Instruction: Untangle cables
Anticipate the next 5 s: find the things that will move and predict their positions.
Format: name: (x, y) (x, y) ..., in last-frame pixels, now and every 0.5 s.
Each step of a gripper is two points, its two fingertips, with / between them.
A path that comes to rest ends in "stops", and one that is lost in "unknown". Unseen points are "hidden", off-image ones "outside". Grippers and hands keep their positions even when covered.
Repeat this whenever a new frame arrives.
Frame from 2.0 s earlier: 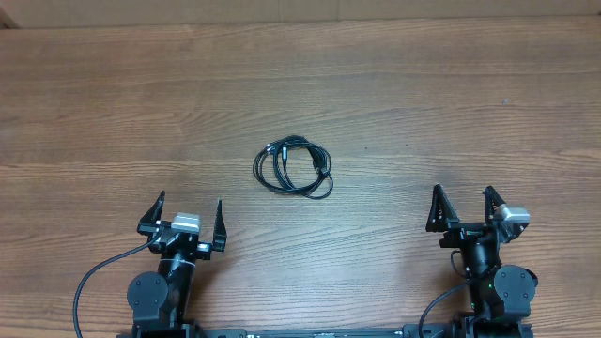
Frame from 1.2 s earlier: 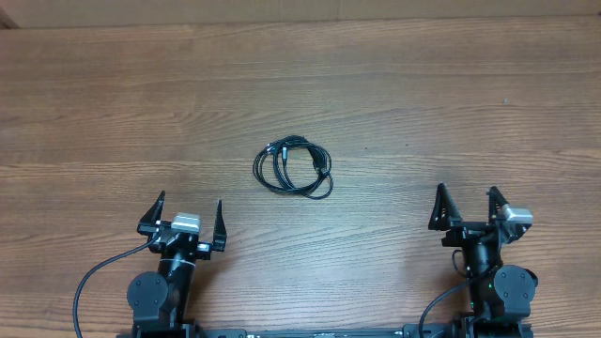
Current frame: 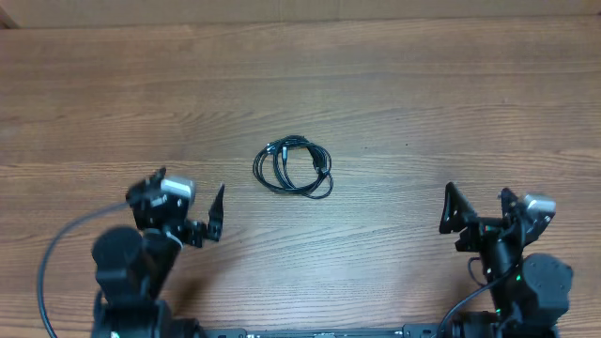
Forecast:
tangled black cables: (294, 166) (294, 166) (294, 166) (293, 166) (291, 164) (297, 148) (306, 130) (322, 134) (330, 114) (335, 107) (319, 113)
robot's left gripper: (168, 169)/(222, 186) (215, 133)/(258, 153) (254, 146)/(273, 149) (253, 158)/(278, 161) (257, 158)/(271, 159) (284, 121)/(284, 121) (292, 119)/(292, 119) (303, 120)/(303, 120) (310, 98)/(311, 98) (317, 101)/(317, 101) (281, 112)/(281, 112)
robot's right gripper: (451, 183)/(499, 189) (448, 146)/(496, 161) (419, 147)/(450, 160) (418, 147)/(449, 160) (418, 147)/(449, 160) (378, 122)/(397, 129) (348, 119)/(367, 125) (326, 108)/(338, 120) (330, 83)/(334, 102) (340, 79)/(340, 79) (347, 93)/(347, 93)

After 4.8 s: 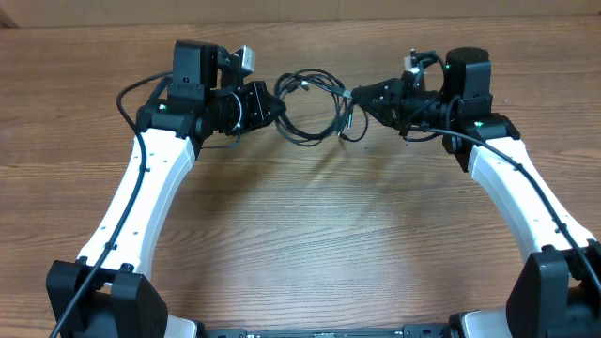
tangled black cables: (316, 107) (323, 123) (322, 93) (317, 78) (307, 105) (302, 131) (306, 140) (312, 146) (315, 147) (315, 147) (316, 139)
robot's left gripper: (284, 107)/(284, 107) (297, 136)/(297, 136) (305, 116)/(305, 116) (293, 53)/(294, 53) (280, 65)/(280, 65) (283, 80)/(283, 79) (254, 89)/(275, 80) (285, 100)/(301, 100) (276, 113)/(289, 116) (279, 109)/(294, 115) (304, 111)/(320, 116)
robot's right gripper: (353, 96)/(353, 96) (381, 78)/(381, 78) (372, 72)/(384, 101) (354, 100)/(370, 114) (321, 120)/(339, 117) (298, 117)/(310, 110) (313, 118)/(313, 118) (311, 126)/(311, 126) stops

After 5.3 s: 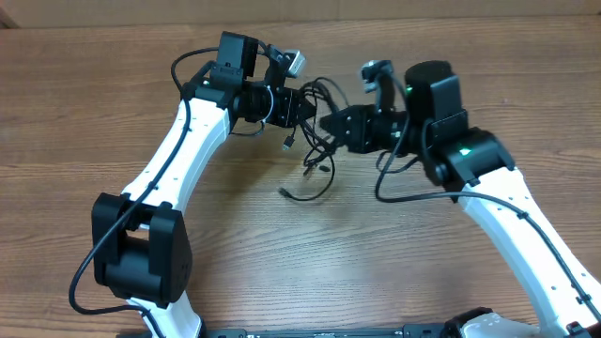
tangled black cables: (316, 133) (285, 105) (267, 98) (279, 110) (291, 123) (296, 127) (302, 131) (309, 120) (310, 115) (315, 120) (320, 128)
robot's left gripper: (310, 110)/(312, 110) (289, 86)/(289, 86) (259, 58)/(260, 58) (266, 64)/(266, 64) (288, 90)/(288, 90) (266, 97)/(276, 98) (283, 97)/(285, 97) (287, 87)/(287, 87) (291, 82)/(291, 82) (286, 81)/(287, 81) (306, 90)/(306, 89)
robot's right gripper: (327, 123)/(327, 123) (404, 128)/(420, 138) (340, 111)/(364, 120) (306, 106)/(323, 115) (314, 108)/(326, 111) (316, 113)/(316, 113) (317, 118)/(317, 118) (338, 115)/(345, 118) (329, 88)/(344, 96) (372, 78)/(393, 97) (316, 84)/(331, 98)

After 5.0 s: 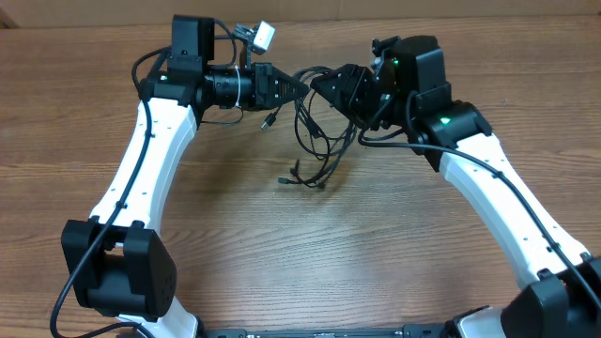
tangled black cables: (320, 128) (316, 125) (315, 114) (313, 102) (341, 130) (347, 186) (333, 212) (334, 216) (335, 218) (338, 221) (332, 177)
robot's left gripper: (305, 89)/(305, 89) (310, 89)/(310, 89) (296, 80)/(296, 80) (256, 99)/(261, 99) (243, 100)/(276, 105) (253, 93)/(282, 102) (283, 132)/(312, 143) (294, 193)/(307, 208) (300, 220)/(308, 231) (302, 230)/(309, 236) (310, 191)/(310, 191)
robot's right gripper: (316, 85)/(331, 99) (309, 82)/(319, 93) (317, 74)/(318, 74) (380, 63)/(380, 63) (363, 86)/(363, 86) (303, 143)/(329, 147) (375, 127)/(418, 145) (396, 123)/(436, 144) (396, 123)/(435, 143) (396, 122)/(435, 143) (386, 115)/(422, 133)

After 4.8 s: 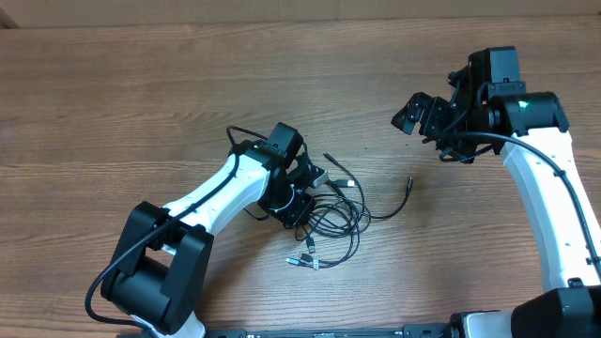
tangled black cables: (335, 217) (325, 99) (302, 100) (337, 95) (350, 103) (310, 131) (286, 146) (286, 146) (289, 141) (291, 75) (288, 115)
robot's left gripper: (305, 222)/(305, 222) (312, 91)/(313, 91) (296, 67)/(297, 67) (302, 41)/(302, 41) (208, 25)/(208, 25) (163, 60)/(164, 60) (190, 111)/(217, 107) (264, 132)/(282, 141) (280, 128)/(280, 128) (274, 30)/(274, 30) (274, 26)/(274, 26)
robot's right gripper: (395, 122)/(435, 143) (354, 108)/(383, 116) (317, 99)/(350, 108) (336, 97)/(359, 112) (391, 124)/(405, 135) (376, 117)/(407, 135) (378, 102)/(411, 118) (380, 104)/(415, 120) (380, 105)/(415, 121) (375, 100)/(407, 115) (363, 99)/(394, 112)

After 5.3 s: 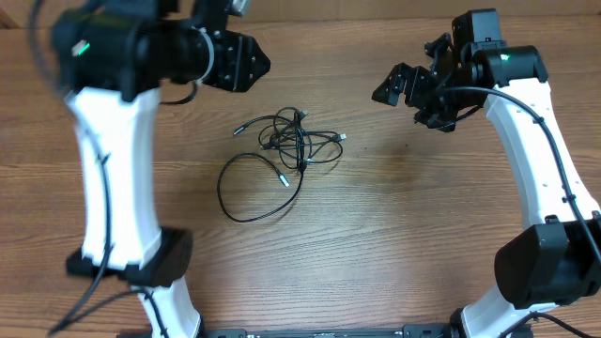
tangled black cables: (286, 157) (286, 157) (286, 157) (286, 143) (289, 117) (292, 106) (287, 101) (303, 91) (249, 103) (265, 89) (255, 96)
robot's left gripper: (252, 64)/(271, 68) (302, 124)/(314, 123) (273, 95)/(297, 93) (293, 134)/(293, 134) (297, 48)/(298, 48) (297, 52)/(297, 52) (299, 48)/(300, 48) (274, 34)/(275, 34) (225, 16)/(225, 16) outside outside
robot's right gripper: (378, 98)/(415, 117) (403, 95)/(440, 119) (403, 95)/(440, 119) (402, 93)/(438, 116) (366, 77)/(389, 94) (315, 86)/(337, 94) (288, 77)/(319, 88) (369, 82)/(398, 101) (405, 86)/(439, 104) (293, 113)/(318, 91) (271, 125)/(285, 108)

